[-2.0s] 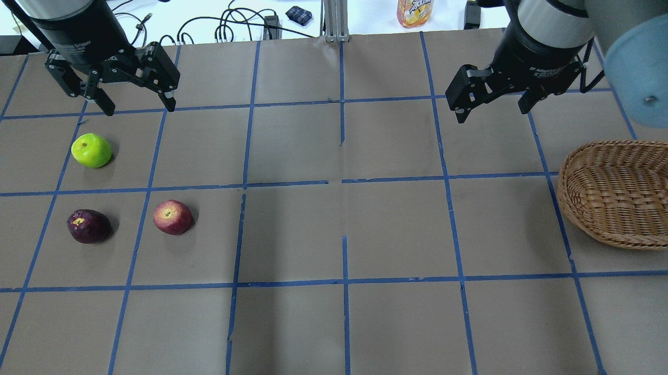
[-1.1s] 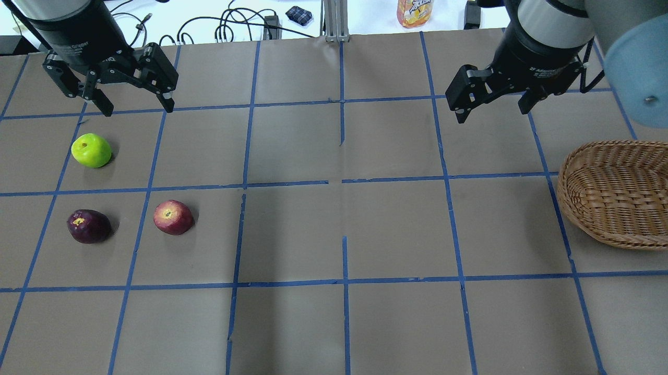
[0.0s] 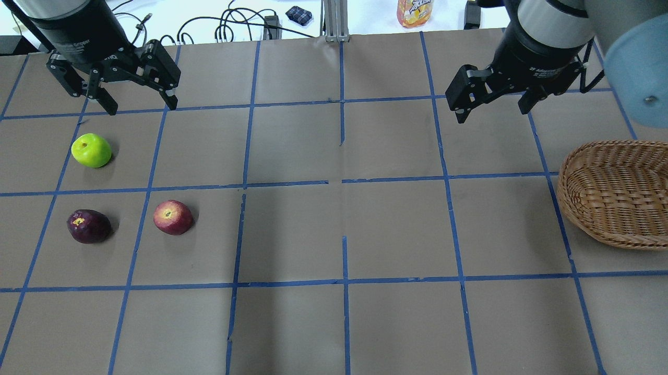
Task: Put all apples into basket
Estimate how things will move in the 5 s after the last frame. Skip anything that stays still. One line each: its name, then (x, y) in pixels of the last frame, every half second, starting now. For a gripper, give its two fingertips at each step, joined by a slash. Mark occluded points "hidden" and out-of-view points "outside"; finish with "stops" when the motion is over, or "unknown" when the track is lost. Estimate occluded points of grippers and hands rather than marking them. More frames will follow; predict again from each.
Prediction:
red apple: (173, 218) (173, 218) (173, 218) (173, 218) (173, 218) (173, 218) (173, 218) (173, 216) (179, 210) (207, 200) (282, 179)
robot's left gripper: (118, 111)/(173, 106) (118, 112)/(173, 107) (127, 124)/(177, 121) (131, 158)/(173, 158) (135, 179)/(174, 181) (141, 196)/(179, 198) (145, 210)/(182, 211) (151, 212)/(187, 212) (156, 208)/(184, 208) (191, 194)/(219, 191) (267, 174)/(297, 167)

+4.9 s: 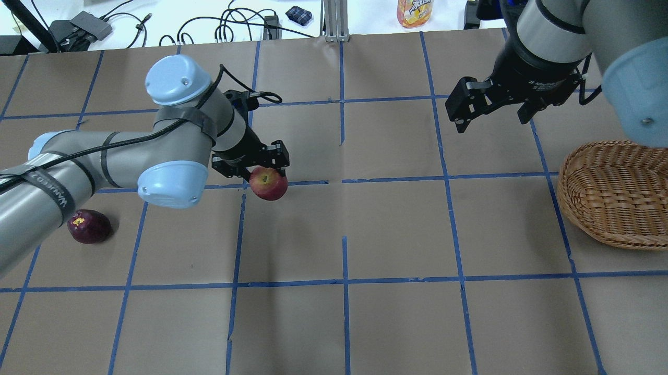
red apple: (268, 182) (315, 173) (330, 172) (341, 172) (341, 172) (341, 172) (341, 172) (342, 173) (339, 177) (338, 180) (343, 172)
dark purple apple: (90, 226) (90, 226) (90, 226) (90, 226) (90, 226) (90, 226) (90, 226) (90, 226) (90, 226) (90, 223) (107, 200)
robot's left gripper: (254, 178)/(283, 172) (310, 167)/(338, 159) (319, 168)/(353, 159) (294, 150)/(331, 144) (213, 138)/(252, 140) (136, 156)/(173, 161) (88, 187)/(122, 194) (70, 202)/(102, 211) (72, 213)/(102, 221) (81, 222)/(108, 229) (95, 192)/(122, 200)
robot's right gripper: (461, 127)/(518, 120) (461, 128)/(519, 120) (461, 128)/(518, 120) (460, 126)/(518, 118) (416, 124)/(468, 118) (353, 133)/(398, 131) (334, 150)/(373, 146) (329, 160)/(365, 156) (323, 167)/(358, 164) (318, 176)/(352, 172) (329, 172)/(359, 169)

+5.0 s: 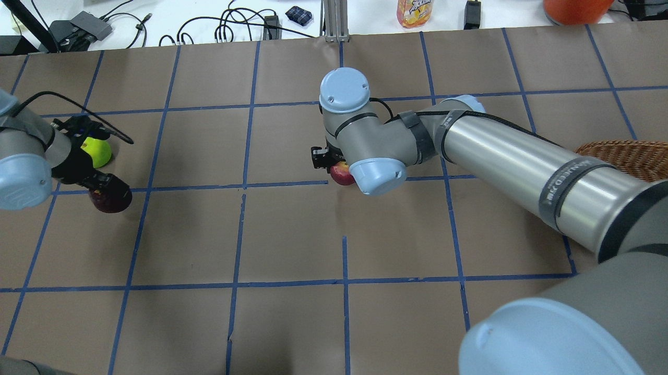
red apple: (344, 170) (449, 136) (592, 155) (653, 172) (665, 176) (662, 176) hidden hidden hidden hidden hidden
dark purple apple: (111, 196) (207, 176) (300, 172) (329, 170) (333, 156) (330, 145) (327, 142) stops
robot's left gripper: (102, 190)/(129, 197) (194, 174)/(225, 173) (284, 170)/(316, 165) (315, 172)/(345, 166) (313, 150)/(348, 143) (249, 119)/(285, 115) (133, 118)/(167, 123) (70, 123)/(100, 134) (69, 128)/(98, 141) (72, 143)/(98, 155) (74, 147)/(98, 159)
robot's right gripper: (332, 168)/(362, 166) (427, 132)/(461, 130) (566, 155)/(601, 150) (638, 173)/outside (660, 184)/outside (641, 167)/outside (525, 140)/(564, 130) (400, 142)/(440, 143) (332, 125)/(369, 130) (315, 127)/(351, 132) (313, 139)/(347, 144)

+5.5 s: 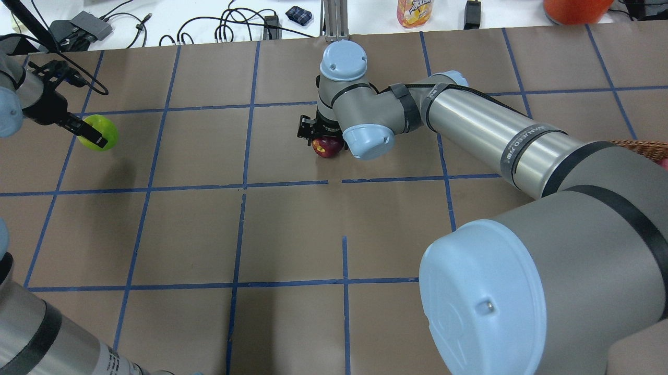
dark purple apple: (328, 142) (383, 140) (439, 138) (506, 143) (615, 175) (643, 188) (648, 204) (651, 213) (651, 218) hidden hidden
green apple: (97, 132) (163, 142) (229, 151) (290, 162) (331, 178) (337, 181) stops
robot's left gripper: (83, 133)/(104, 144) (124, 144)/(147, 149) (202, 160)/(229, 158) (284, 166)/(315, 160) (316, 184)/(347, 177) (317, 180)/(353, 171) (287, 154)/(325, 143) (219, 136)/(267, 134) (182, 138)/(236, 140) (174, 151)/(228, 151) (173, 168)/(227, 167)
robot's right gripper: (312, 142)/(345, 146) (315, 136)/(347, 140) (368, 128)/(403, 133) (491, 145)/(531, 145) (594, 178)/(632, 173) (620, 185)/(663, 178) (633, 194)/outside (558, 141)/(599, 137) (424, 119)/(466, 125) (336, 126)/(374, 138) (321, 148)/(358, 156)

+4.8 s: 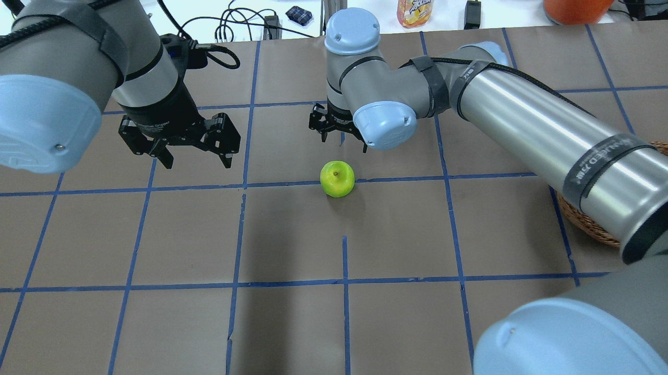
green apple: (337, 178) (337, 178) (337, 178) (337, 178) (344, 174) (428, 130) (513, 145) (598, 163) (618, 177) (625, 181) (626, 181)
robot's right gripper: (327, 139)/(364, 149) (318, 156)/(355, 160) (317, 168)/(354, 169) (319, 178)/(355, 178) (323, 172)/(356, 172) (399, 131)/(436, 131) (535, 128)/(573, 122) (598, 161)/(634, 155) (597, 172)/(635, 165) (607, 153)/(650, 146) (604, 100)/(660, 96)

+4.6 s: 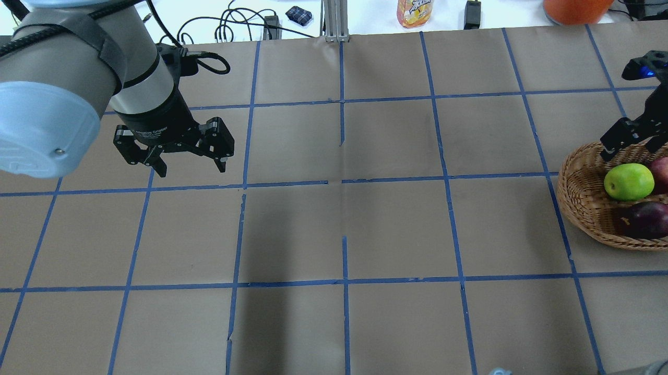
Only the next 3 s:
robot's right gripper: (608, 142)/(653, 136) (586, 90)/(645, 87) (477, 95)/(541, 91) (457, 123)/(518, 119) (462, 141)/(522, 136) (486, 124)/(547, 123) (483, 114)/(542, 115)

